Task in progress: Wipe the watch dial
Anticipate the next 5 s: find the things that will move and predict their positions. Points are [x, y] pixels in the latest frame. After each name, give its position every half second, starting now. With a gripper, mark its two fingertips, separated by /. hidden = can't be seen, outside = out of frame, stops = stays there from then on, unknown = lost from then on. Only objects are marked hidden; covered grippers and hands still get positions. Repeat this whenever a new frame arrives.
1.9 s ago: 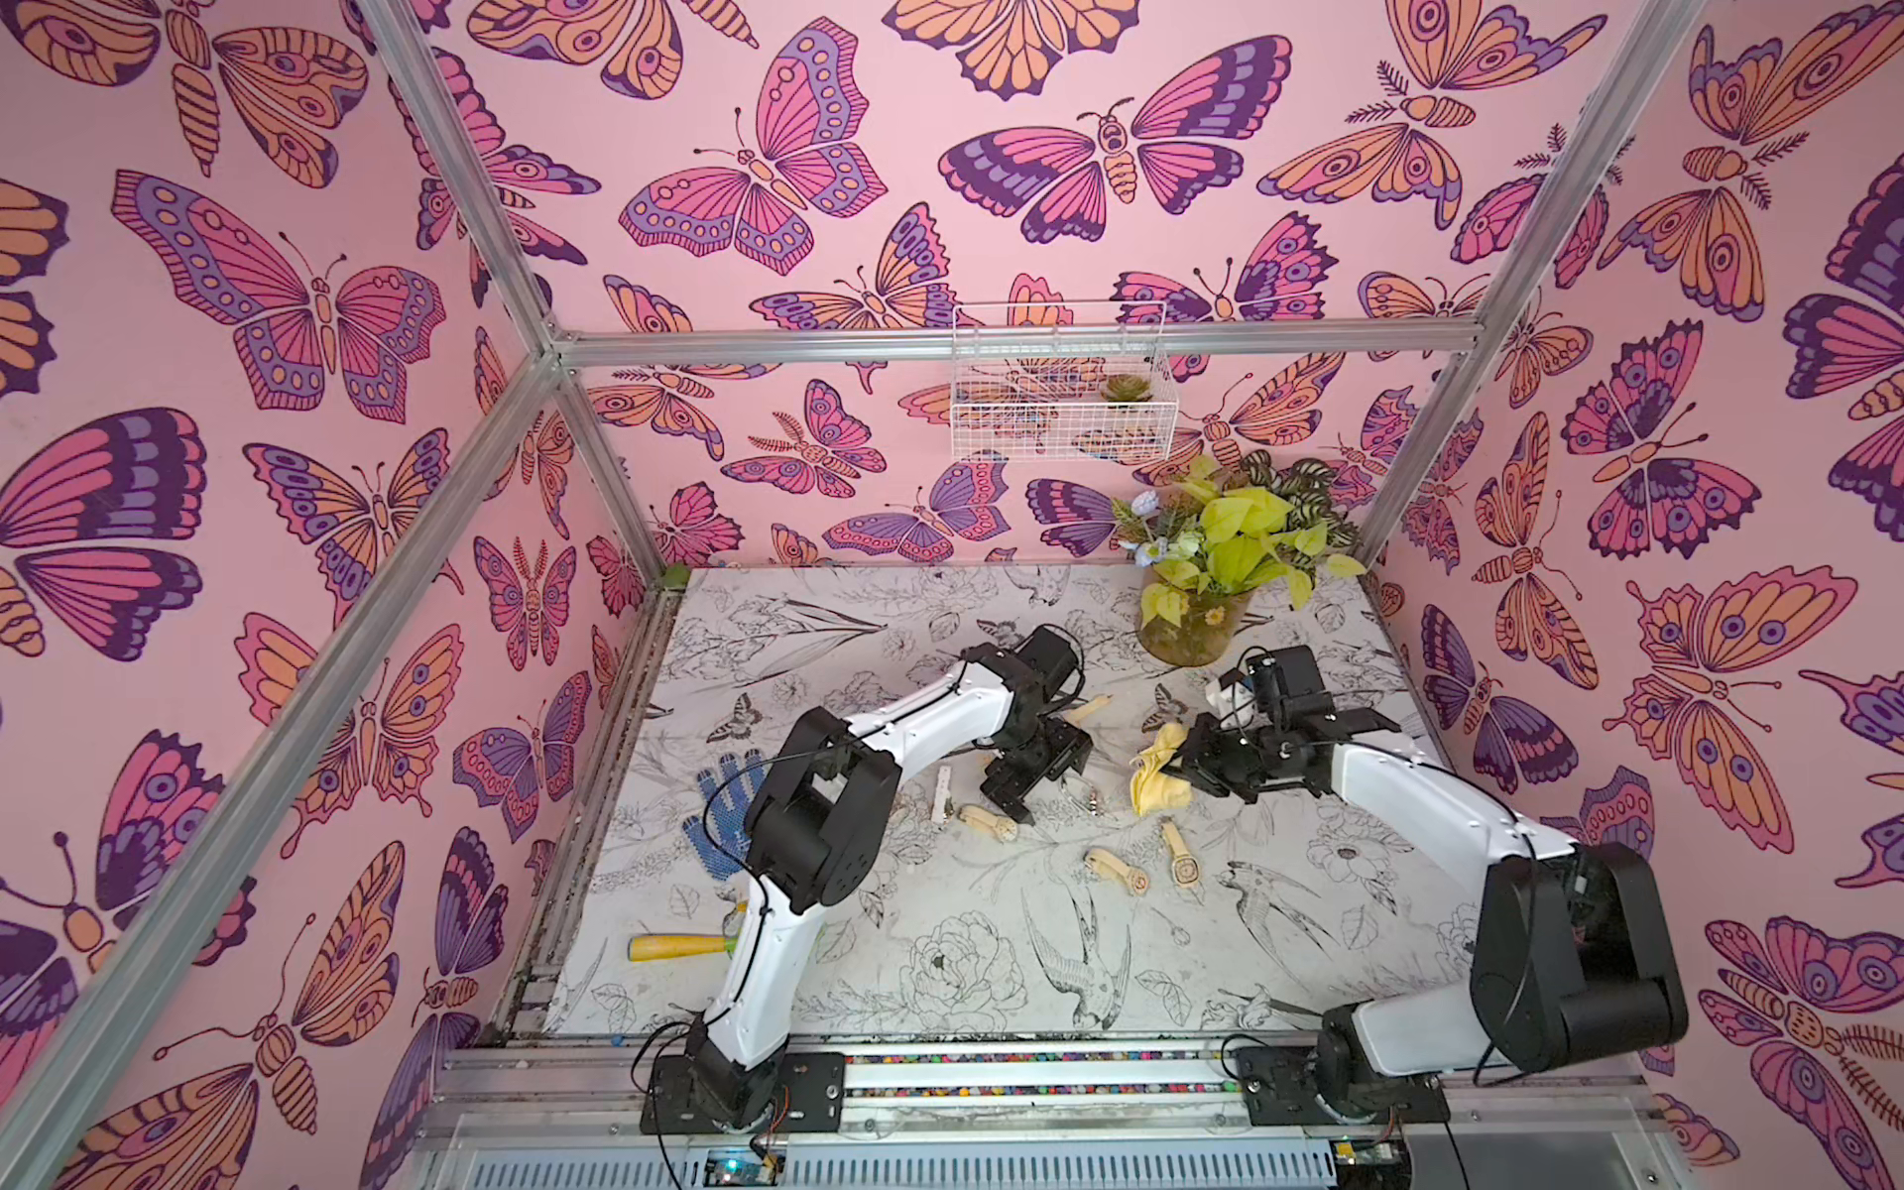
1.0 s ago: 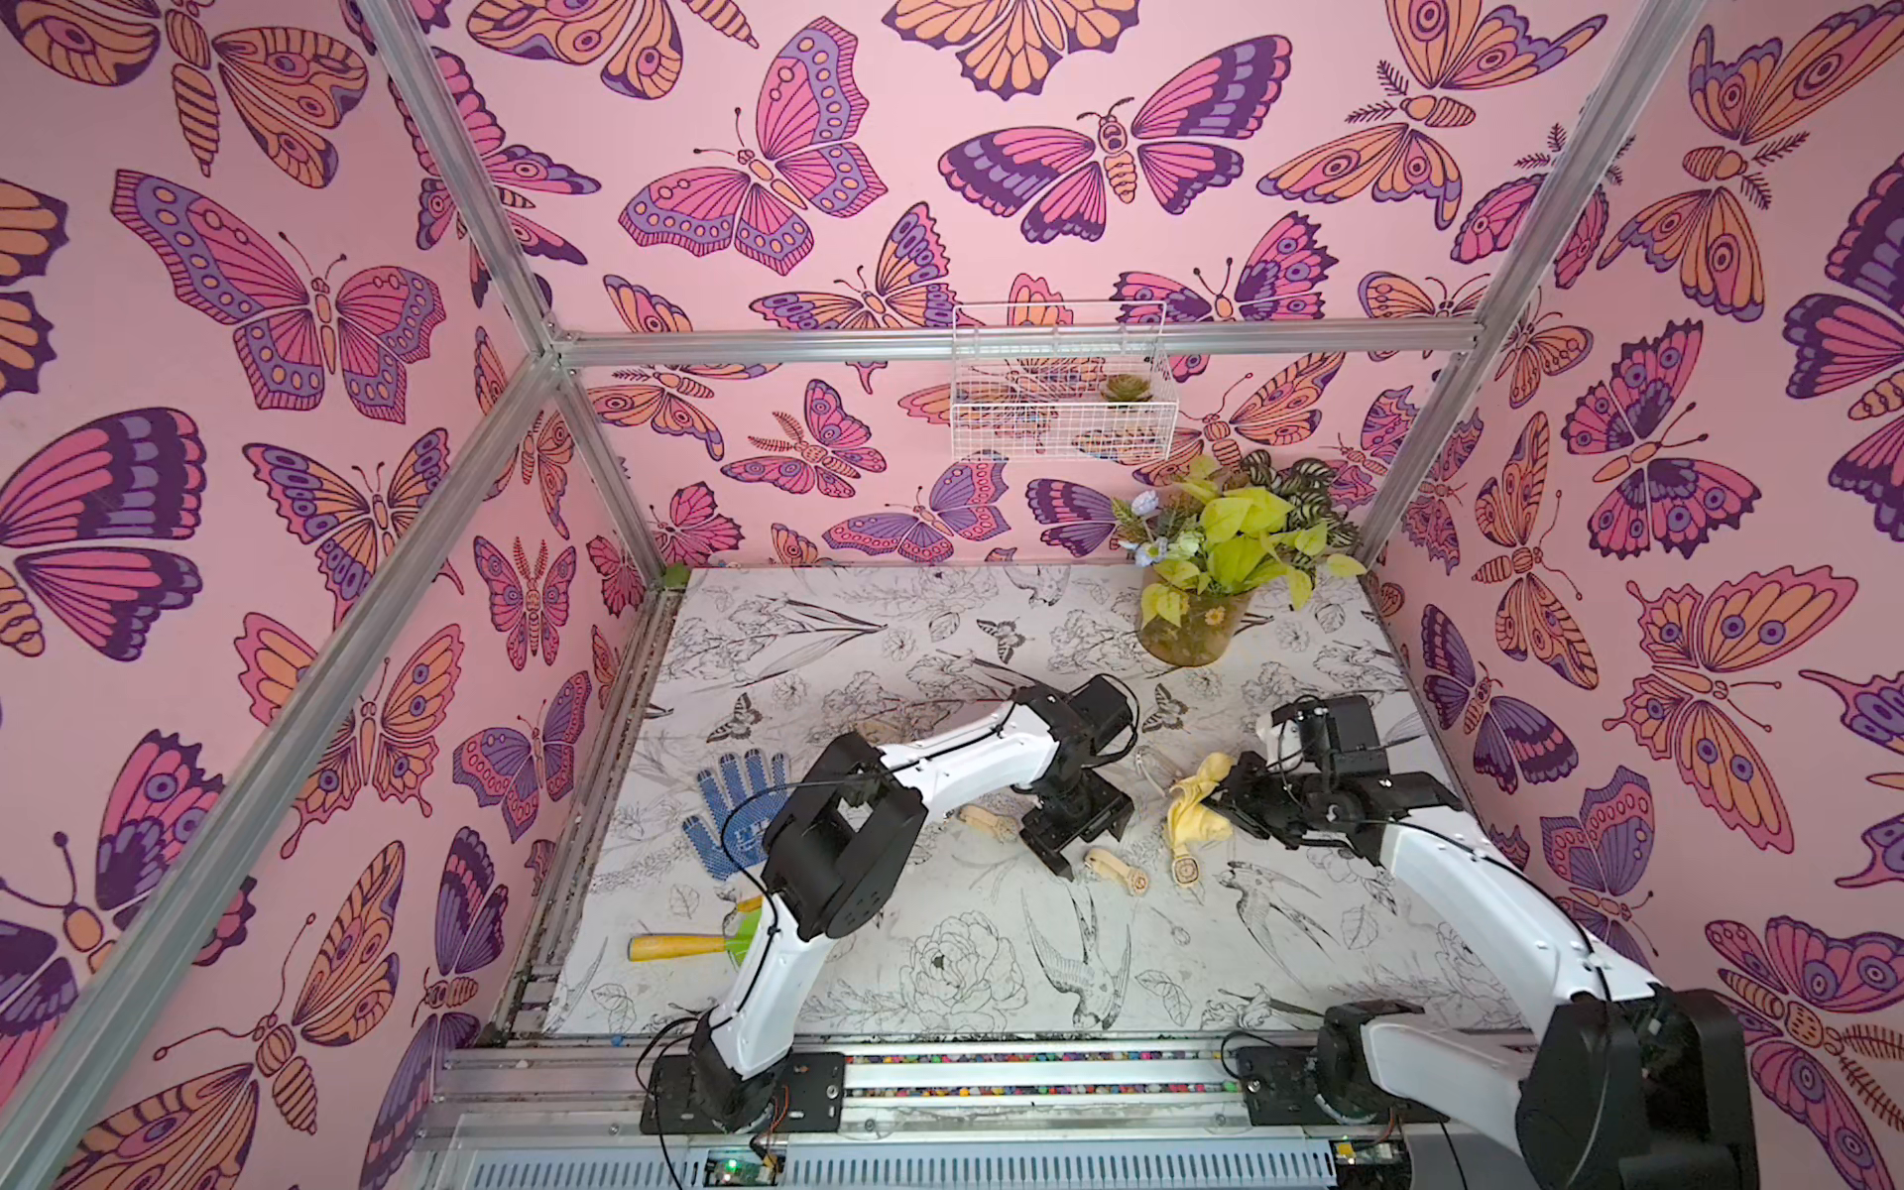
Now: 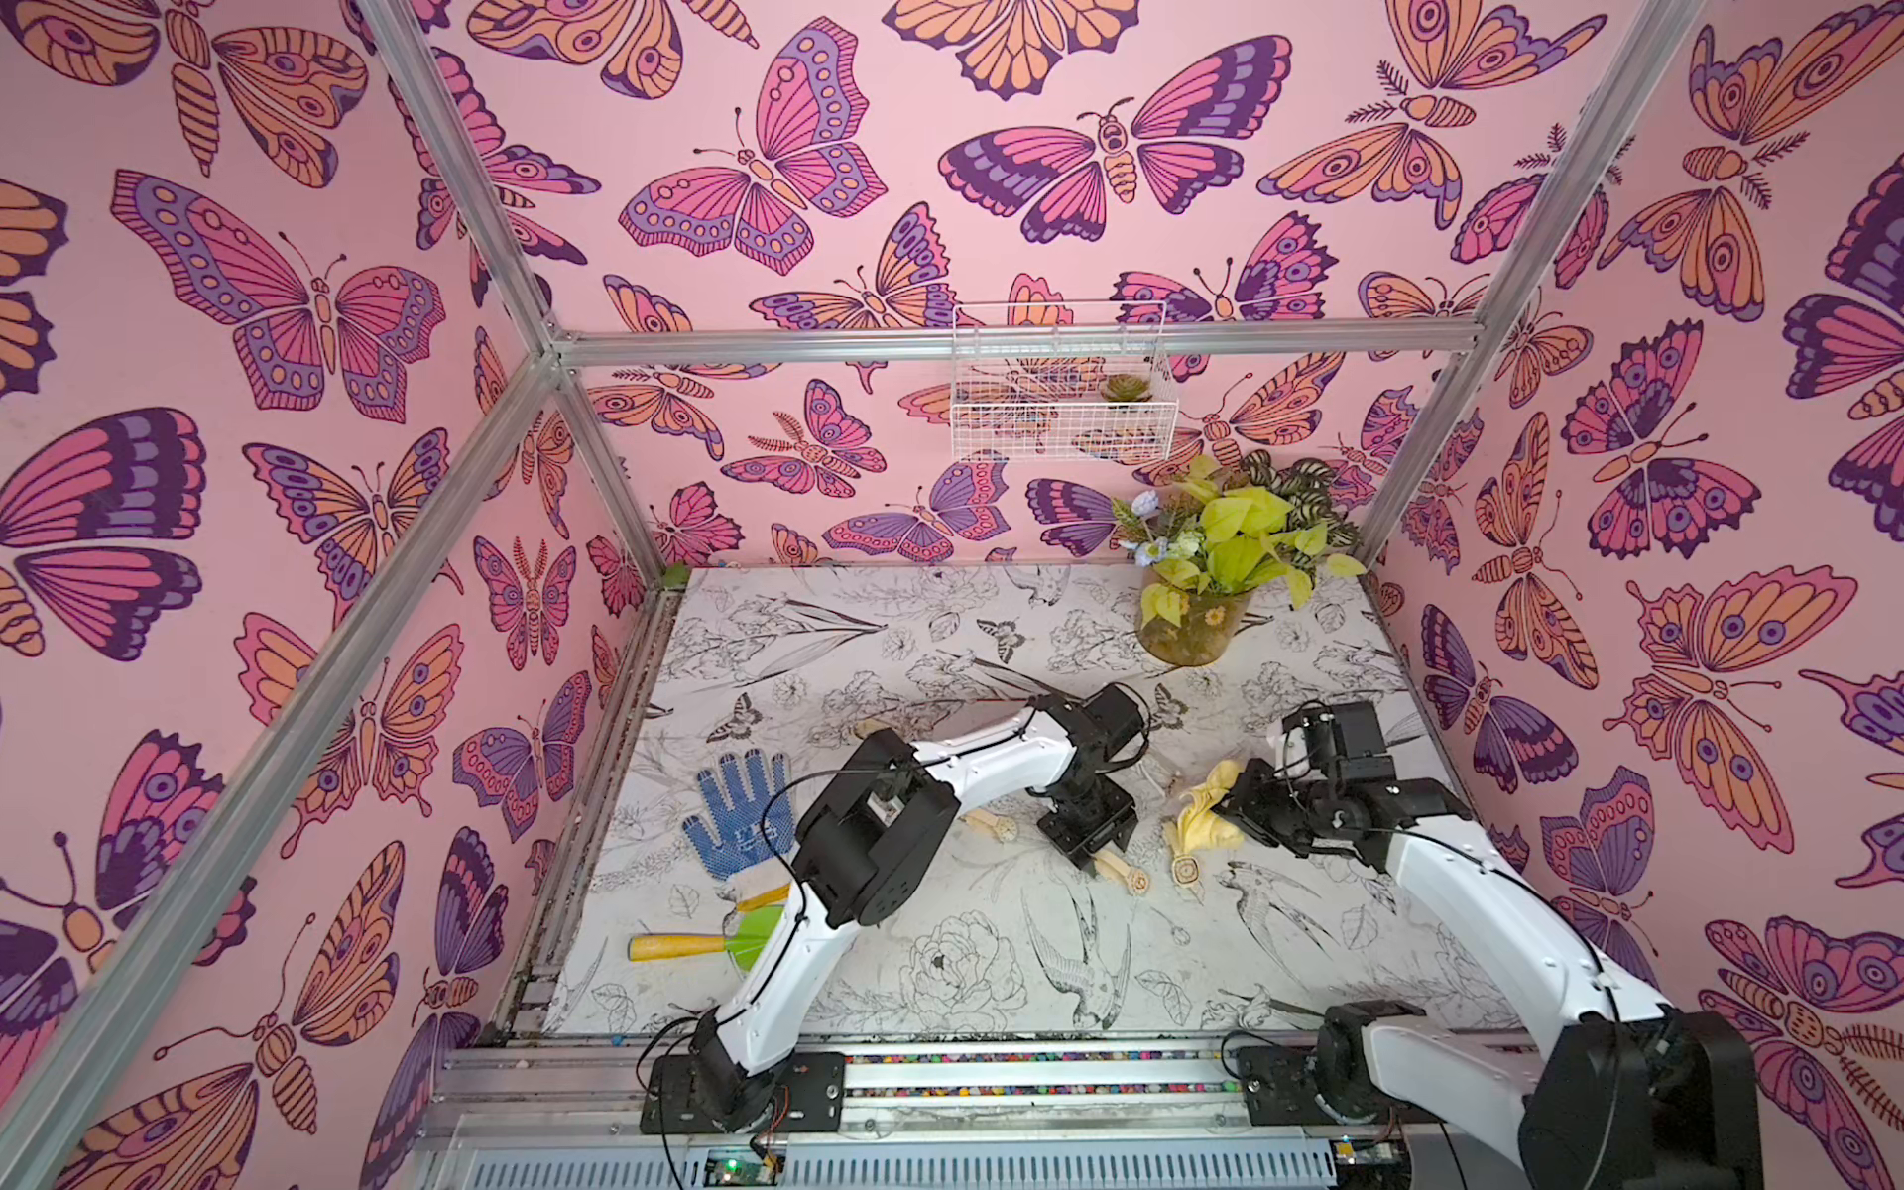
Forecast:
yellow cloth: [1205, 809] [1205, 803] [1187, 794] [1119, 771] [1074, 759] [1044, 768] [1026, 785] [1039, 779] [1052, 773] [1059, 768] [1020, 765]
beige strap watch: [1116, 869] [1118, 869] [1101, 866] [1050, 827] [1014, 797] [1000, 785] stops
robot's left gripper: [1095, 875]/[1124, 851] [1105, 869]/[1116, 859] [1084, 862]/[1090, 856] [1033, 831]/[1035, 827] [1004, 796]/[1006, 792] [989, 787]/[991, 783] stops
robot's right gripper: [1213, 805]/[1220, 810] [1213, 805]/[1220, 810] [1187, 790]/[1194, 794] [1112, 772]/[1120, 774] [1074, 754]/[1081, 756] [1043, 760]/[1050, 762] [1022, 781]/[1029, 783] [1019, 778]/[1027, 780] [1063, 769]/[1071, 770] [1056, 756]/[1064, 758] [1018, 757]/[1025, 758]

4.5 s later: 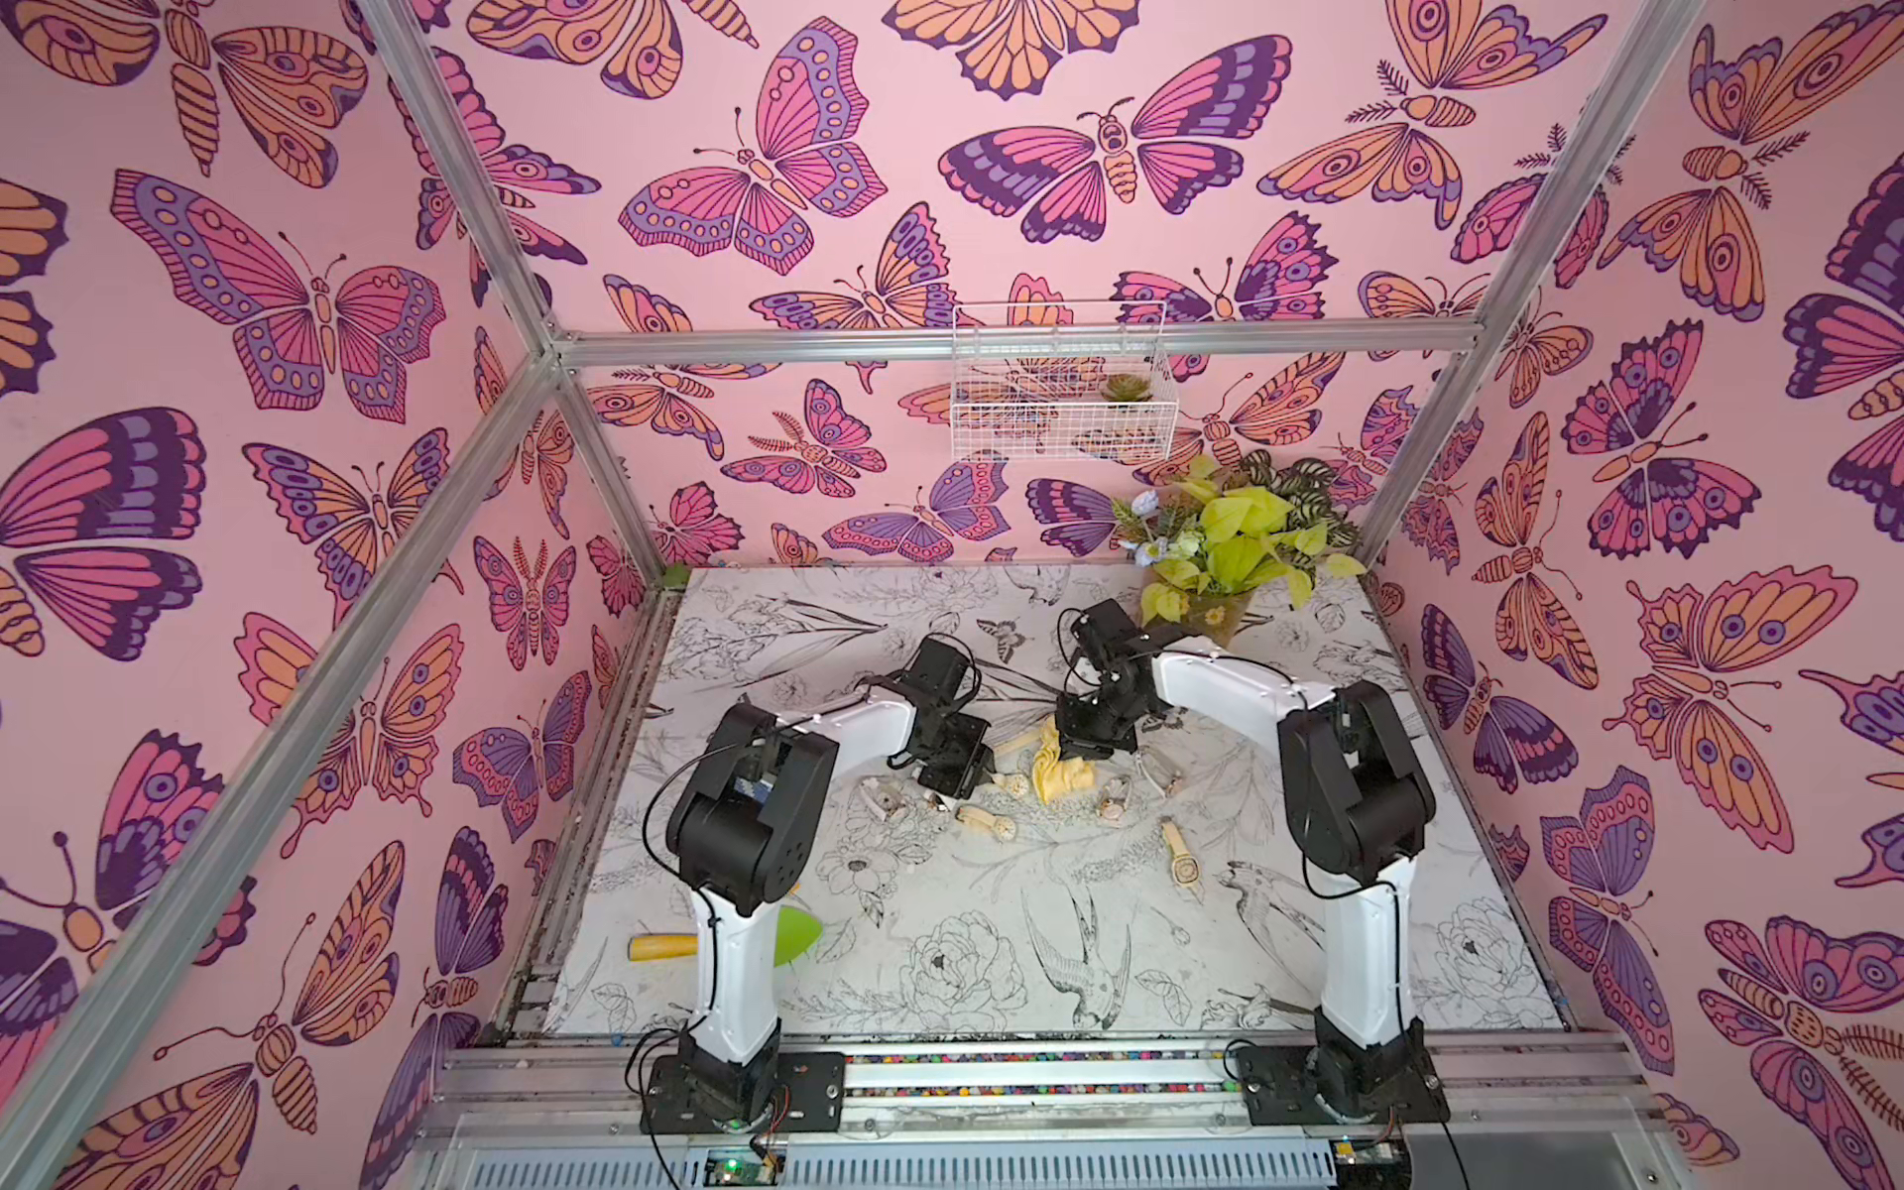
yellow cloth: [1059, 768] [1020, 765] [1009, 782] [1034, 793] [1044, 788] [1029, 785] [1014, 791] [1044, 802] [1063, 808] [1064, 799] [1067, 774]
beige strap watch: [1000, 782] [1000, 782] hidden [1003, 779] [1003, 779] hidden hidden hidden [1005, 761] [1000, 744] [988, 753]
robot's left gripper: [992, 780]/[994, 776] [993, 779]/[995, 775] [993, 778]/[995, 775] [993, 778]/[995, 774] [993, 777]/[995, 773] [994, 777]/[995, 773] [994, 777]/[995, 773] [993, 777]/[995, 773] [997, 757]/[999, 753] [990, 755]/[999, 739] [971, 775]/[1006, 719]
robot's right gripper: [1056, 756]/[1064, 758] [1018, 757]/[1025, 758] [1008, 776]/[1015, 777] [1039, 789]/[1046, 790] [1053, 793]/[1061, 793] [1020, 757]/[1027, 758] [1009, 785]/[1016, 786] [1045, 795]/[1052, 795] [1061, 795]/[1069, 795] [1060, 791]/[1068, 791] [1060, 765]/[1067, 765]

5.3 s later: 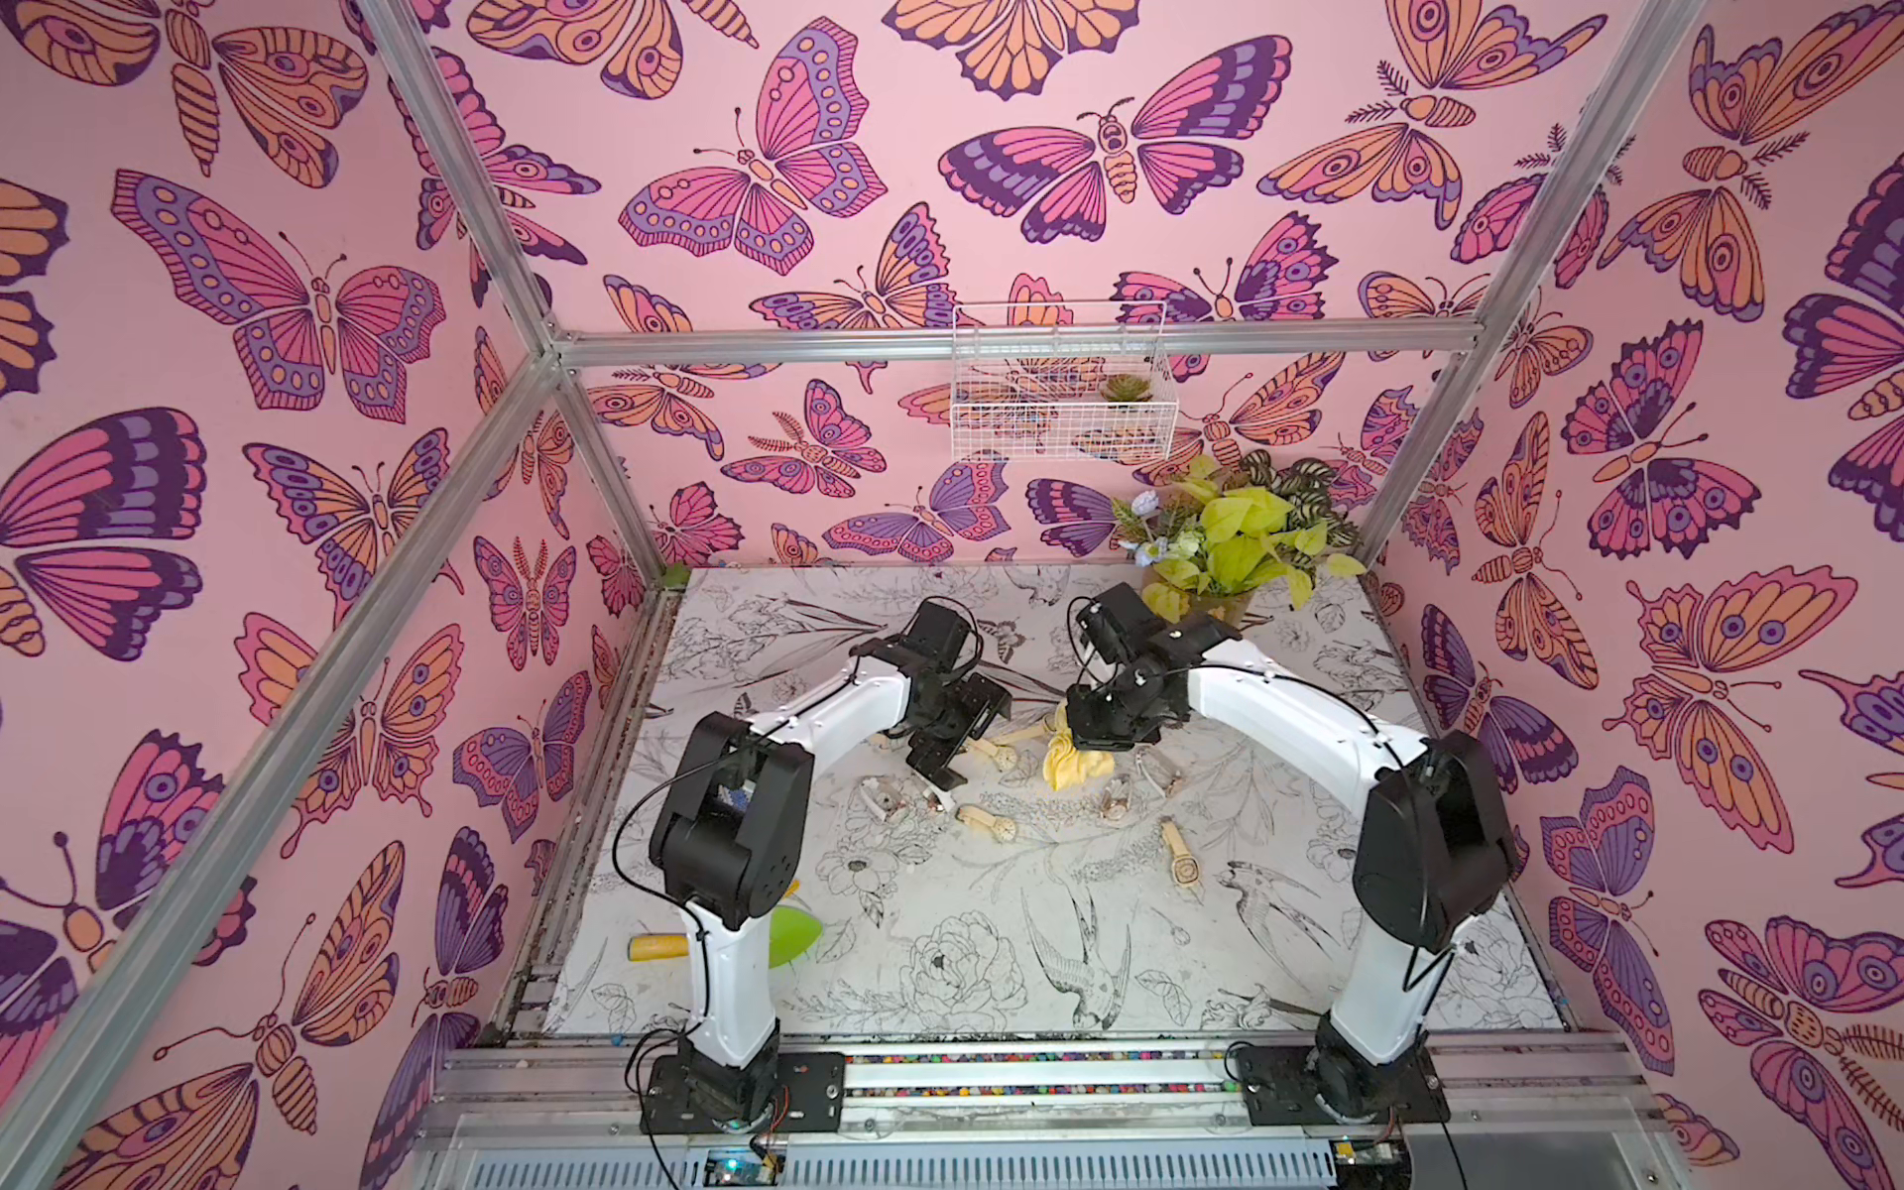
yellow cloth: [1074, 753] [1130, 771] [1187, 788] [1216, 810] [1233, 823] [1236, 829] [1239, 833] [1242, 837] [1226, 829] [1175, 801] [1138, 785]
white looped watch: [1157, 768] [1157, 768] [1157, 768] [1157, 768] [1157, 768] [1158, 768] [1159, 770] [1160, 772] [1131, 766] [1055, 757] [1020, 772]
robot's left gripper: [968, 779]/[1008, 719] [1012, 750]/[1071, 702] [1041, 766]/[1101, 732] [1077, 756]/[1125, 731] [1116, 761]/[1156, 743] [1139, 782]/[1168, 769] [1148, 790]/[1166, 782] [1157, 790]/[1159, 789] [1135, 781]/[1137, 780] [1051, 761]/[1052, 759] [1006, 793]/[1008, 792]
robot's right gripper: [1074, 744]/[1082, 745] [1135, 755]/[1143, 756] [1192, 779]/[1201, 781] [1227, 798]/[1236, 802] [1240, 813]/[1249, 817] [1244, 816]/[1252, 821] [1247, 826]/[1256, 830] [1253, 828]/[1262, 833] [1242, 828]/[1251, 832] [1179, 790]/[1187, 793] [1137, 783]/[1145, 785]

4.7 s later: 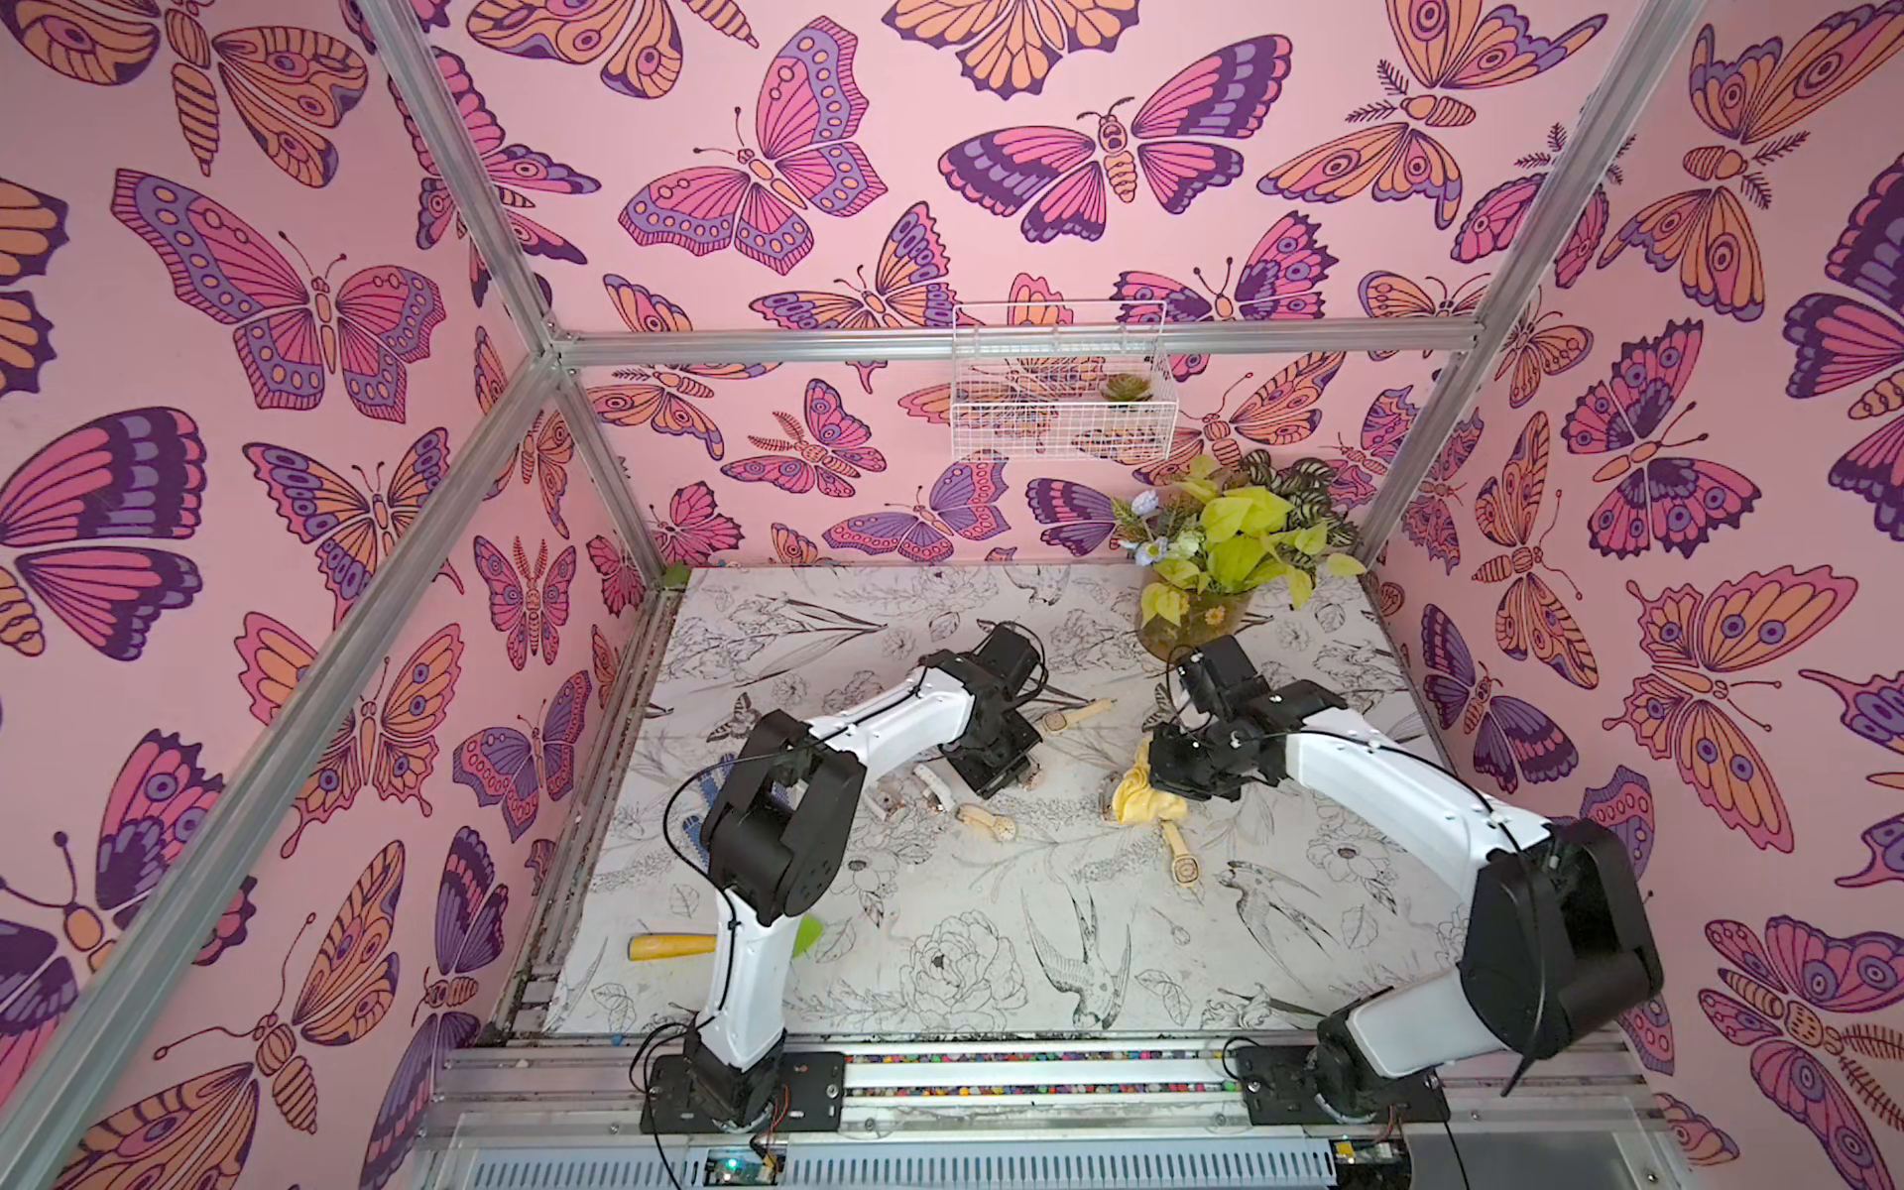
robot's left gripper: [1018, 782]/[1019, 780] [1012, 784]/[1013, 783] [1006, 785]/[1026, 773] [989, 798]/[1048, 756] [1016, 799]/[1054, 767] [1028, 794]/[1043, 782] [1027, 791]/[1053, 768] [1018, 778]/[1044, 757] [1026, 774]/[1063, 748] stops

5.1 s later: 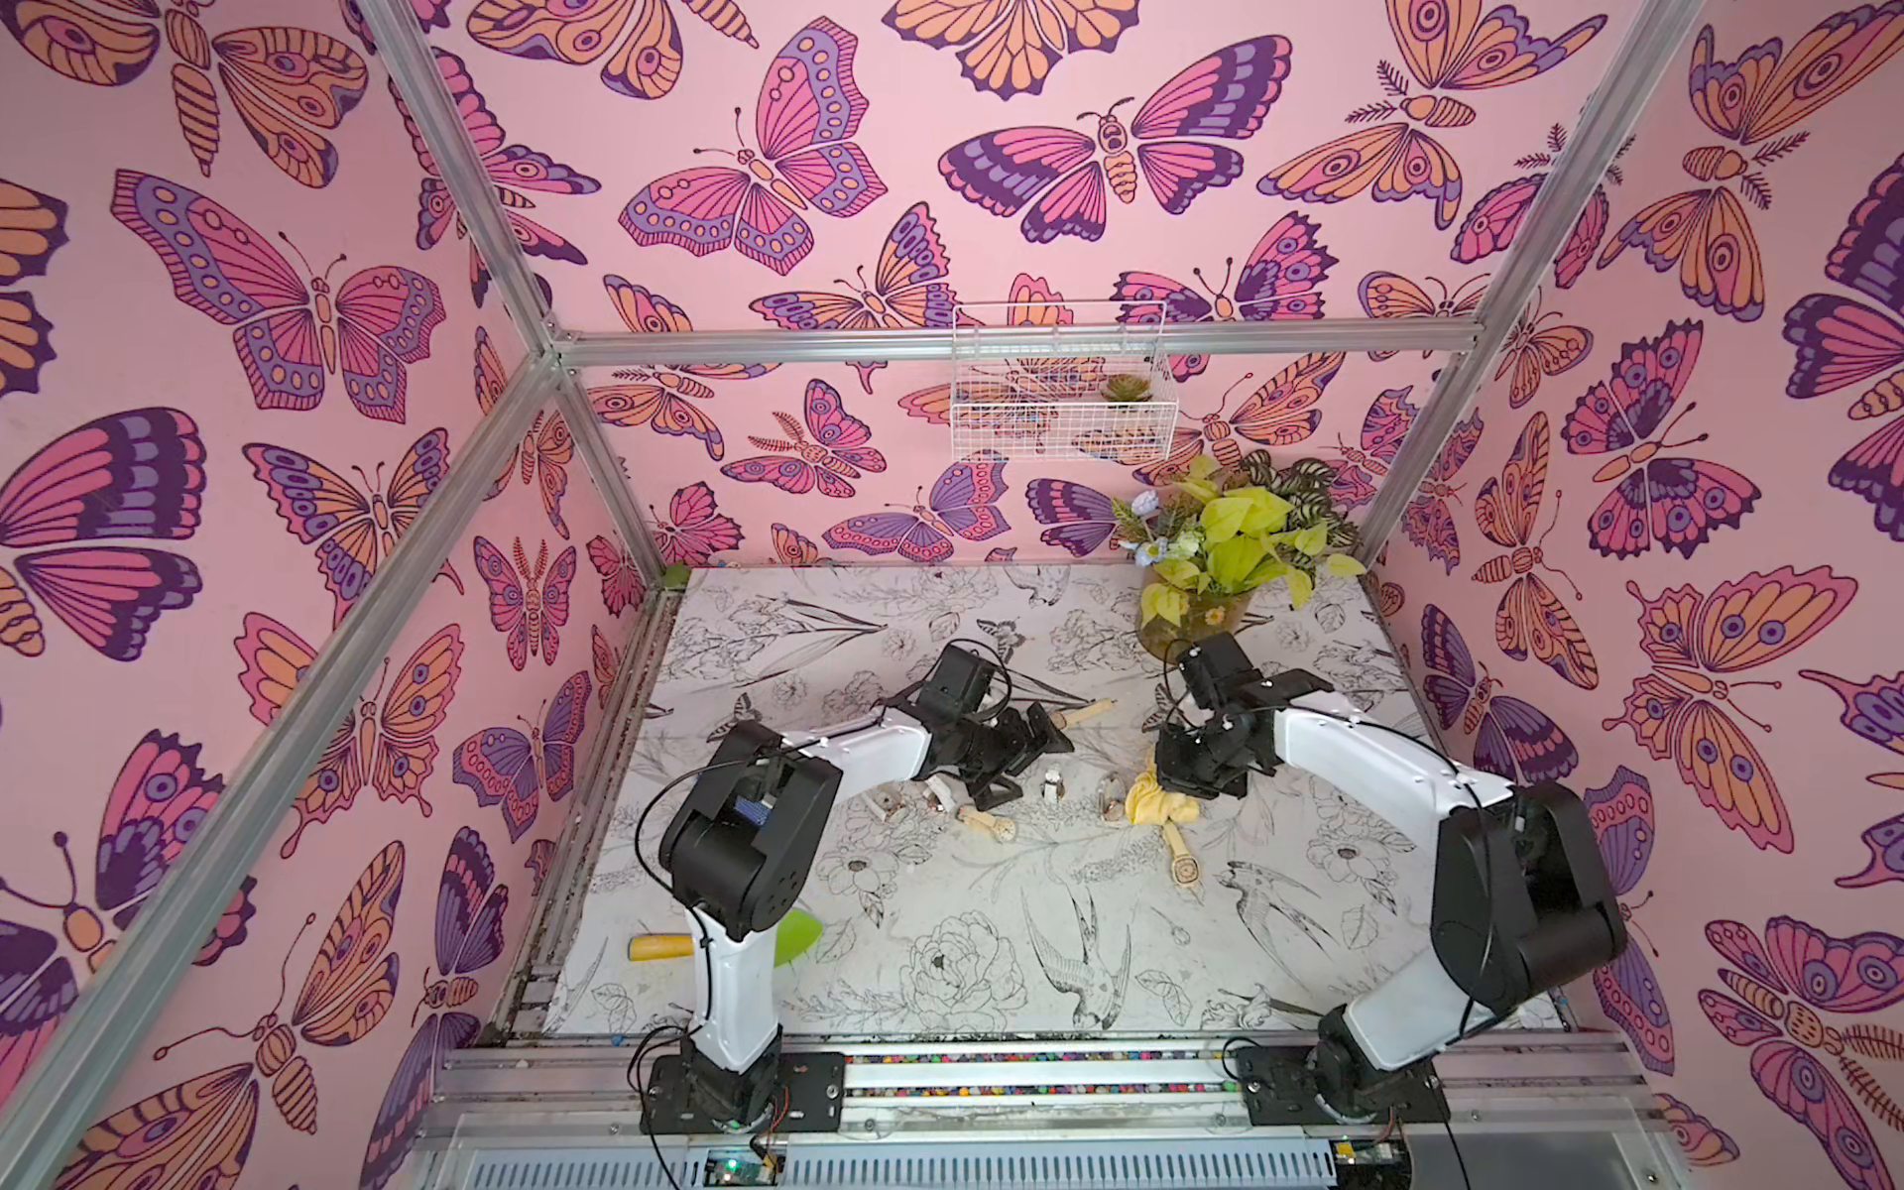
yellow cloth: [1157, 794] [1160, 794] [1166, 797] [1166, 797] [1166, 797] [1161, 793] [1122, 751] [1086, 707] [1056, 687] [1041, 685] [1024, 687]
white looped watch: [1053, 785] [1053, 785] [1053, 785] [1053, 785] [1053, 783] [1044, 782] [1051, 718] [1056, 688] [1042, 696] [1030, 701] [1019, 696]
robot's left gripper: [1024, 792]/[1072, 748] [1030, 774]/[1071, 734] [1042, 773]/[1073, 744] [1056, 787]/[1080, 762] [1071, 778]/[1079, 768] [1067, 779]/[1069, 777] [1065, 726]/[1065, 724] [1066, 692]/[1066, 691] [1044, 714]/[1044, 713] [1030, 718]/[1030, 717] [1028, 718]/[1028, 717]
robot's right gripper: [1162, 785]/[1170, 788] [1166, 783]/[1174, 786] [1169, 788]/[1177, 790] [1169, 788]/[1177, 790] [1170, 788]/[1178, 790] [1167, 786]/[1175, 788] [1128, 750]/[1135, 753] [1087, 707]/[1093, 711] [1056, 683]/[1060, 688] [1041, 686]/[1045, 690] [1005, 700]/[1008, 704]

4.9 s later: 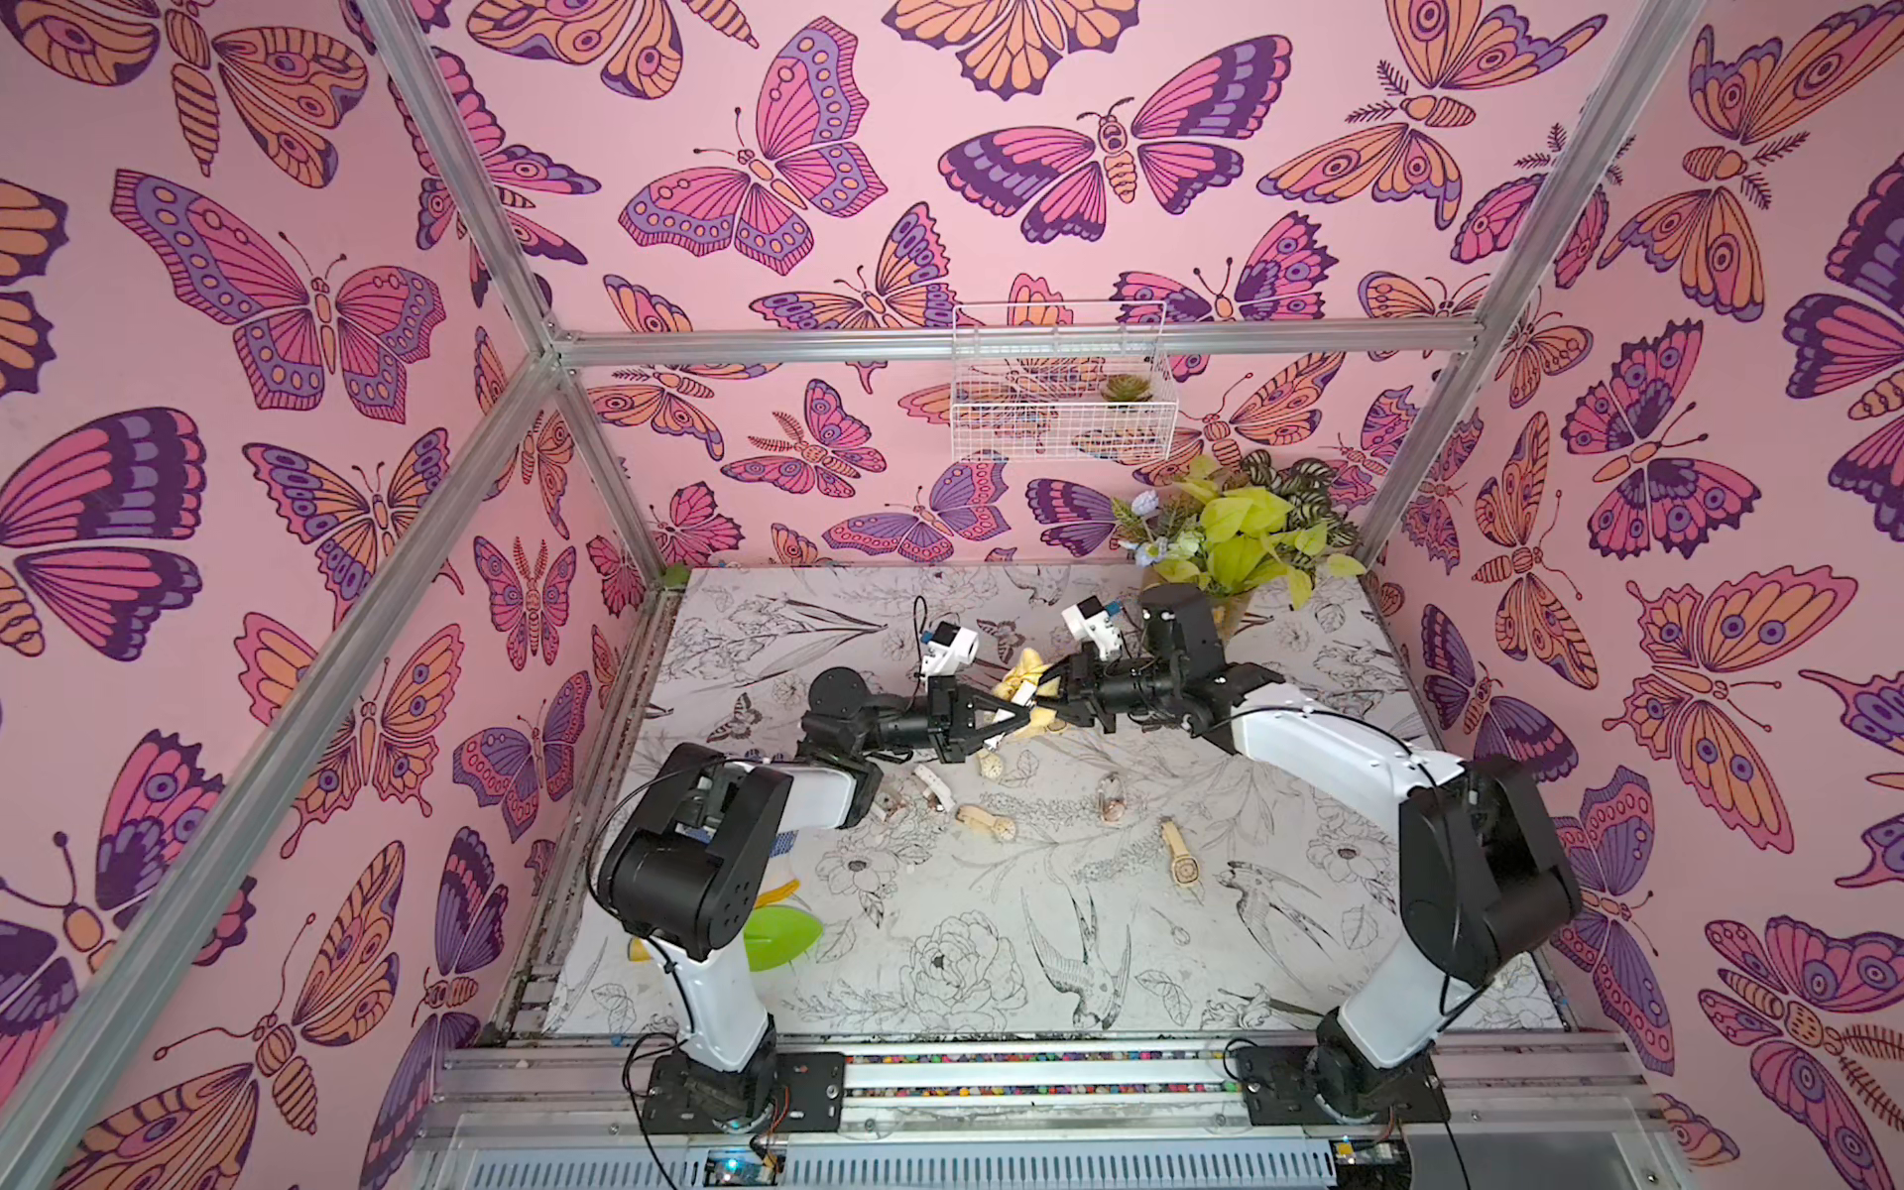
yellow cloth: [1026, 687] [1014, 687] [1018, 683] [1021, 678] [1032, 693] [1026, 699] [997, 675] [989, 660] [969, 660] [997, 665] [1023, 714]
white looped watch: [1020, 696] [1014, 693] [1004, 695] [994, 698] [988, 693] stops
robot's left gripper: [1028, 718]/[1028, 717] [1022, 716]/[1022, 714] [1006, 709]/[1006, 707] [999, 722]/[999, 720] [995, 712]/[995, 710] [996, 709]/[995, 707] [998, 709]/[998, 707] [999, 705]/[998, 704] [999, 716]/[999, 715] [982, 715]/[982, 713] [982, 709]/[982, 707]
robot's right gripper: [1016, 695]/[1019, 699] [1001, 693]/[1004, 698] [1019, 679]/[1021, 684] [1013, 642]/[1013, 647] [1033, 691]/[1035, 695] [1029, 696]/[1032, 700] [998, 677]/[999, 682] [994, 662]/[993, 668] [965, 659]/[964, 665] [1008, 650]/[1007, 655] [1026, 711]/[1030, 716]

